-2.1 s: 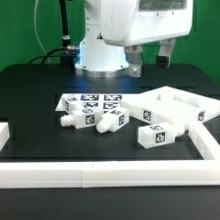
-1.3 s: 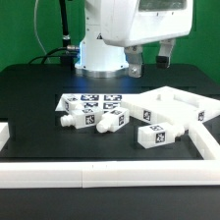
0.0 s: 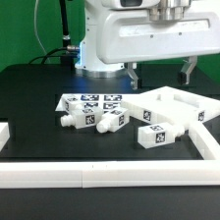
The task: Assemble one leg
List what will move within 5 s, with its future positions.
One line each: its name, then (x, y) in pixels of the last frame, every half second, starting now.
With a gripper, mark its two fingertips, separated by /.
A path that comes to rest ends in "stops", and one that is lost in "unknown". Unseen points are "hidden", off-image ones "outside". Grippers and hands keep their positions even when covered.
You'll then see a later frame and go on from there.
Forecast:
white table leg: (159, 135) (159, 135) (159, 135) (159, 135) (159, 135) (159, 135) (159, 135) (159, 135) (153, 130) (131, 113) (126, 105)
white square tabletop: (174, 107) (174, 107) (174, 107) (174, 107) (174, 107) (174, 107) (174, 107) (174, 107) (172, 107) (168, 106) (168, 106)
gripper: (142, 89)/(179, 85) (144, 97)/(181, 92) (145, 98)/(183, 94) (149, 99)/(188, 97) (144, 105)/(178, 109) (152, 115)/(176, 124) (146, 125)/(168, 135) (150, 132)/(167, 140) (151, 132)/(162, 137) (123, 108)/(136, 110) (120, 101)/(133, 102)

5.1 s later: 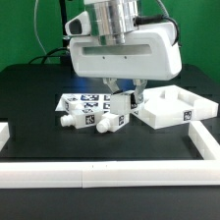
white table leg: (125, 103) (95, 105) (65, 108) (36, 105) (32, 110) (31, 117) (29, 118) stops
gripper: (119, 102)/(133, 103) (61, 106)/(74, 106) (54, 106)/(67, 106) (25, 104)/(37, 103) (24, 105)/(36, 105) (17, 105)/(44, 105) (41, 93)/(70, 93) (60, 90)/(89, 90) (100, 83)/(127, 88) (102, 103)/(129, 110) (110, 110)/(136, 118)

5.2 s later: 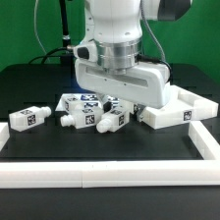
white table leg: (114, 120) (117, 121) (115, 105) (109, 91) (106, 90) (106, 92) (101, 95) (96, 99) (96, 100) stops
gripper: (109, 111)/(135, 119) (116, 113)/(128, 117) (118, 97)/(128, 101) (112, 84)/(120, 88) (108, 82)/(114, 87) (113, 86)/(117, 91) (108, 88)/(109, 94) (103, 94)/(103, 100) (107, 89)/(109, 100) (118, 74)/(128, 86) (116, 78)/(138, 85)

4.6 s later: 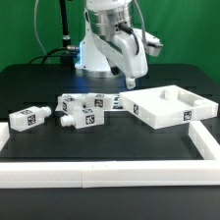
white square tabletop: (168, 106) (168, 106) (168, 106) (168, 106) (168, 106) (165, 107) (166, 92) (167, 85) (160, 90) (145, 105) (145, 117)
gripper: (117, 75)/(128, 86) (117, 79)/(142, 85) (120, 84)/(150, 84) (125, 97)/(151, 92) (120, 111)/(146, 106) (131, 109)/(135, 108) (126, 98)/(128, 97) (124, 81)/(126, 81) (118, 85)/(121, 84) (100, 97)/(102, 97) (94, 111)/(97, 111)

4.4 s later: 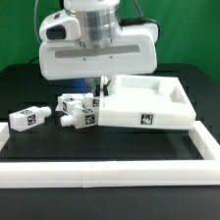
white square tabletop: (145, 102) (145, 114) (144, 126) (145, 136) (153, 142) (154, 144) stops
gripper: (101, 91)/(103, 91) (95, 111)/(98, 110) (95, 114)/(98, 114) (97, 130)/(100, 130) (106, 141)/(109, 141) (104, 141)/(110, 142) (89, 138)/(124, 140) (86, 98)/(121, 100) (86, 99)/(120, 101) (87, 102)/(119, 106) (81, 103)/(112, 107)

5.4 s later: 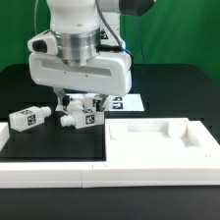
white table leg: (84, 118) (83, 118) (83, 115) (85, 108) (108, 101) (118, 100) (140, 102) (151, 104) (156, 105) (163, 106) (160, 106)
white table leg: (71, 105) (71, 105) (66, 104) (63, 104) stops
gripper: (67, 105)/(96, 110) (64, 111)/(93, 116) (71, 113)/(85, 115) (76, 105)/(88, 108) (104, 95)/(113, 99) (105, 96)/(114, 100) (141, 96)/(142, 102) (149, 96)/(147, 102) (160, 97)/(154, 102) (161, 98)/(155, 103) (159, 99)/(153, 104)

